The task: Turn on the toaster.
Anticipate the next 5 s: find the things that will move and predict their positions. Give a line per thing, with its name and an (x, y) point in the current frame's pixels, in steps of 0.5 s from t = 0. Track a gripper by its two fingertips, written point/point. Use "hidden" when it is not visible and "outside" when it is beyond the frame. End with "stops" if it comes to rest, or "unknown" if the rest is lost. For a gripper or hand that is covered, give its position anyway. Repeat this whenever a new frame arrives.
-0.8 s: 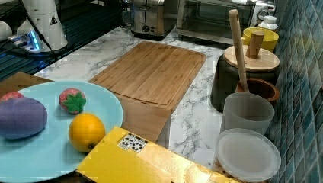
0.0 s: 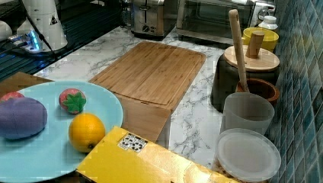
toaster lever: (144, 8) (144, 8) (144, 8) (144, 8) (144, 8) (144, 9) (144, 9) (144, 13) (144, 18) (144, 20) (144, 21)
robot gripper: outside outside outside outside (144, 1)/(147, 2) (143, 4)/(146, 4) (143, 7)/(146, 7) (143, 11)/(146, 12) (143, 16)/(146, 17) (143, 18)/(146, 19) (143, 20)/(146, 20)

